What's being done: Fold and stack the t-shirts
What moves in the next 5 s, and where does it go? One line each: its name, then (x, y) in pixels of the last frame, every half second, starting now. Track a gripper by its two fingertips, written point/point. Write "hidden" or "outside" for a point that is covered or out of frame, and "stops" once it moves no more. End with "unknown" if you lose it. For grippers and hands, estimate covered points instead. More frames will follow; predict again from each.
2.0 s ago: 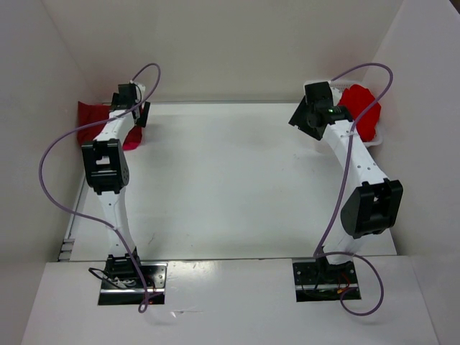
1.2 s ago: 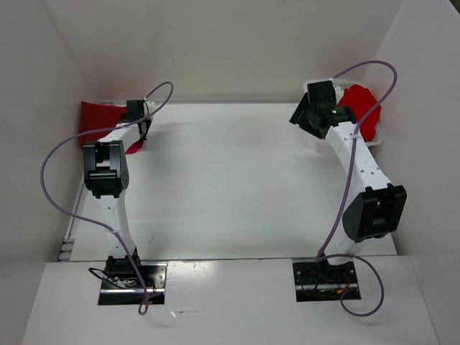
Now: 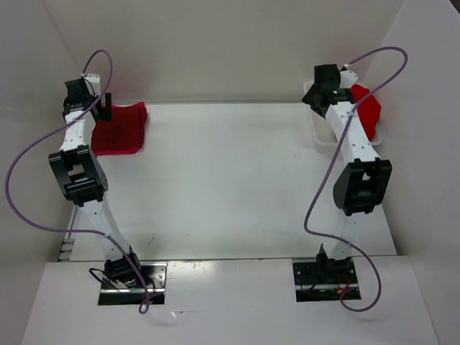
bright red t-shirt: (358, 113) (358, 113) (358, 113) (358, 113) (358, 113) (358, 113) (358, 113) (356, 114) (350, 113) (340, 110) (279, 129)
robot's left gripper: (84, 113)/(107, 115) (122, 121)/(142, 124) (132, 127)/(151, 131) (139, 127)/(158, 132) (137, 127)/(157, 133) (135, 127)/(155, 133) (134, 125)/(155, 131) (134, 125)/(154, 131) (134, 125)/(154, 132) (131, 116)/(152, 123) (126, 105)/(149, 114)
robot's right gripper: (313, 103)/(330, 116) (343, 107)/(356, 121) (352, 102)/(364, 117) (345, 107)/(357, 119) (357, 124)/(363, 129) (356, 126)/(356, 126) (352, 121)/(364, 132) (366, 134)/(366, 135) (338, 122)/(338, 122) (325, 89)/(325, 89) (301, 37)/(301, 37)

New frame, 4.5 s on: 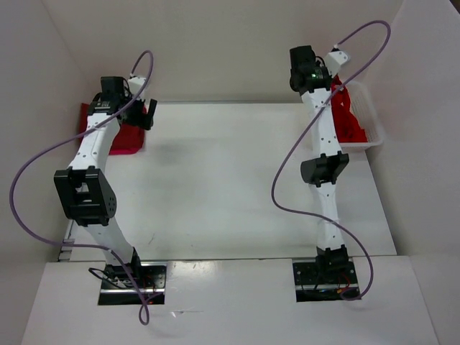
bright red t-shirt: (341, 109) (280, 129) (219, 149) (215, 170) (216, 171) (216, 171) (216, 171) (218, 169) (214, 157) (214, 165) (216, 165)
robot's left gripper: (131, 116)/(152, 123) (126, 105)/(149, 114) (124, 108)/(148, 117) (132, 114)/(154, 125) (193, 163)/(201, 184) (190, 189)/(195, 211) (196, 194)/(200, 216) (199, 202)/(199, 202) (176, 136)/(176, 136) (164, 117)/(178, 128) (173, 153)/(184, 167)
robot's right gripper: (325, 88)/(325, 88) (301, 37)/(301, 37) (238, 67)/(238, 67) (243, 92)/(269, 98) (221, 105)/(255, 105) (272, 142)/(296, 150) (270, 167)/(289, 175) (273, 166)/(276, 167) (285, 166)/(285, 166) (290, 155)/(290, 155) (292, 150)/(292, 150)

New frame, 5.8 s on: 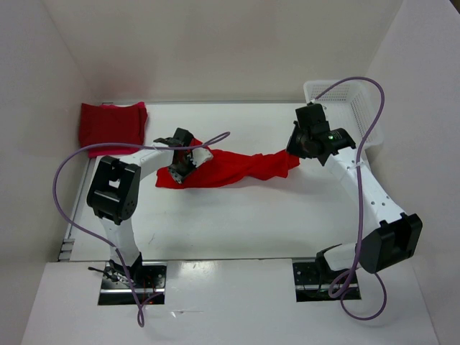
bright red t-shirt: (217, 165) (226, 162) (223, 173) (223, 180) (223, 182) (225, 182) (224, 165) (221, 137) (215, 138) (213, 172) (213, 172)
robot's left gripper: (181, 182)/(181, 182) (195, 138)/(195, 138) (217, 157)/(217, 157) (205, 148)/(212, 165) (171, 185)/(183, 200) (183, 185)/(193, 201) (183, 191)/(183, 191) (154, 77)/(154, 77) (161, 144)/(161, 144) (160, 199)/(163, 213) (154, 200)/(160, 217)
robot's right gripper: (290, 150)/(290, 150) (279, 142)/(290, 146) (270, 131)/(292, 137) (260, 152)/(281, 156) (226, 200)/(244, 199) (228, 212)/(246, 212) (240, 211)/(240, 211) (279, 82)/(279, 82) (283, 150)/(283, 150) (258, 189)/(281, 187) (256, 203)/(272, 208)

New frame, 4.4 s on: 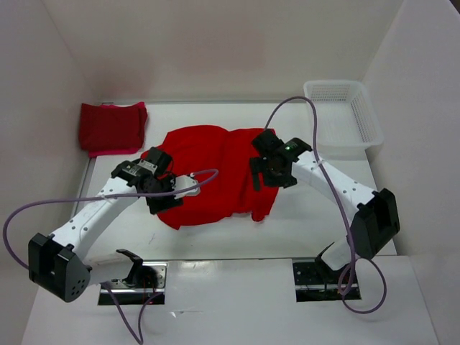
bright red t-shirt: (213, 172) (213, 172) (213, 173) (213, 173) (214, 172) (217, 169) (220, 164) stops
robot's left gripper: (162, 198)/(164, 211) (152, 201)/(158, 218) (156, 198)/(165, 214) (151, 199)/(159, 214) (143, 183)/(153, 195) (153, 151)/(163, 163) (144, 137)/(158, 154) (150, 189)/(156, 208) (157, 192)/(158, 194) stops
robot's right gripper: (260, 190)/(283, 186) (260, 203)/(276, 207) (240, 208)/(259, 212) (249, 215)/(251, 215) (264, 211)/(264, 211) (275, 205)/(275, 205) (259, 200)/(271, 203) (257, 203)/(275, 207) (260, 205)/(277, 208) (262, 204)/(277, 213) (255, 203)/(273, 215)

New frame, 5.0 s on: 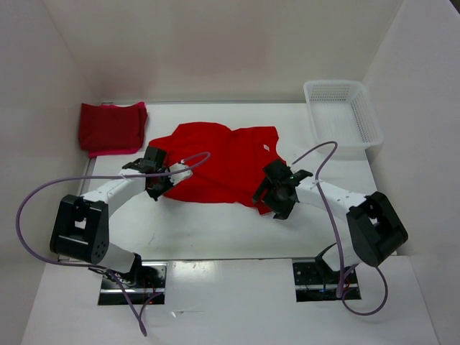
bright red t-shirt: (218, 164) (218, 165) (218, 165) (218, 167) (218, 167) (219, 167) (220, 165) (214, 108) (222, 149) (222, 123) (222, 99)
robot's left gripper: (160, 194)/(160, 194) (158, 195)/(158, 195) (156, 195)/(156, 195) (155, 195)/(155, 195) (155, 195)/(155, 195) (155, 195)/(155, 195) (154, 186)/(154, 186) (129, 61)/(129, 61) (146, 181)/(146, 181) (155, 92)/(155, 92) (130, 88)/(130, 88)
robot's right gripper: (255, 204)/(273, 216) (259, 203)/(268, 209) (268, 202)/(268, 202) (271, 204)/(277, 208) (270, 207)/(277, 212) (273, 210)/(273, 210) (279, 190)/(279, 190) (314, 87)/(314, 87) (279, 203)/(279, 203) (285, 93)/(285, 93) (321, 85)/(321, 85)

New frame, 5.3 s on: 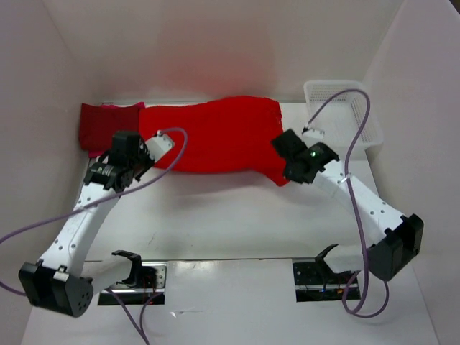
bright red t-shirt: (215, 137) (215, 177) (225, 111) (240, 106) (233, 174) (231, 180) (230, 115) (217, 129) (206, 168) (203, 181) (201, 182)
robot's left gripper: (139, 162)/(139, 162) (134, 212)/(134, 212) (134, 53)/(134, 53) (134, 97)/(134, 97) (132, 191)/(132, 191) (135, 196)/(135, 196) (113, 45)/(113, 45) (133, 152)/(133, 152) (130, 205)/(130, 205) (125, 214)/(125, 214) (120, 225)/(120, 225)
robot's right gripper: (296, 175)/(296, 175) (287, 207)/(287, 207) (336, 62)/(336, 62) (337, 118)/(337, 118) (314, 202)/(314, 202) (305, 202)/(305, 202) (310, 64)/(310, 64) (291, 153)/(291, 153) (282, 218)/(282, 218) (269, 243)/(269, 243) (270, 249)/(276, 248)

